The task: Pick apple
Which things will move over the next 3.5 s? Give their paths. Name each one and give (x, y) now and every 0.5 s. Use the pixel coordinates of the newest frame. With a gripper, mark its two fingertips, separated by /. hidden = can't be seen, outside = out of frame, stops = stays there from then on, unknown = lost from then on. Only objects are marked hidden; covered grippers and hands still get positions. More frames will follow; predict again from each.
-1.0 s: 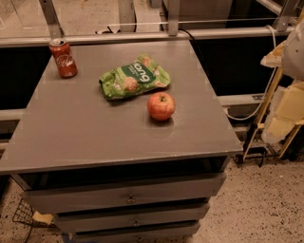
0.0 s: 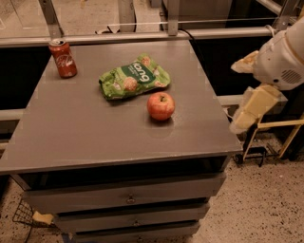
red apple: (161, 106) (161, 106) (161, 106) (160, 108) (158, 111) (159, 109) (168, 97) (177, 84)
robot gripper: (232, 67)/(234, 130) (205, 70)/(203, 124) (184, 74)/(184, 126) (167, 80)/(169, 127) (155, 91)/(157, 126) (151, 93)/(153, 120) (160, 81)/(161, 107) (169, 68)/(170, 94)

